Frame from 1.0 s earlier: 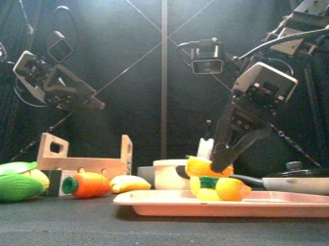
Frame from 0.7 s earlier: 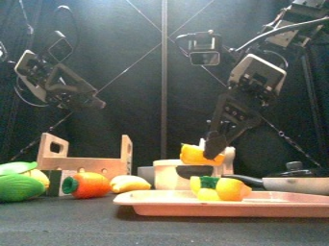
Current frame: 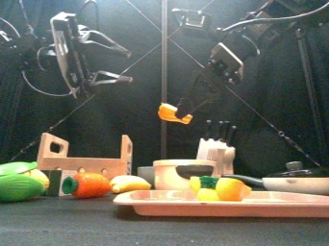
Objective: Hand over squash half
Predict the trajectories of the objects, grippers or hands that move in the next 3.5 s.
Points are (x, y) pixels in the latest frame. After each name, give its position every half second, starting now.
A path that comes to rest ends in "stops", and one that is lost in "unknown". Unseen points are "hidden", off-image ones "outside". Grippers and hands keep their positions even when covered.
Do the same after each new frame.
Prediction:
orange-yellow squash half: (174, 114) (170, 108) (167, 104) (167, 106) (167, 108) (166, 110) stops
robot's left gripper: (112, 61) (134, 82) (145, 91) (151, 104) stops
robot's right gripper: (188, 102) (184, 96) (180, 93) (180, 96) (180, 97) (178, 96) (182, 99) (203, 92)

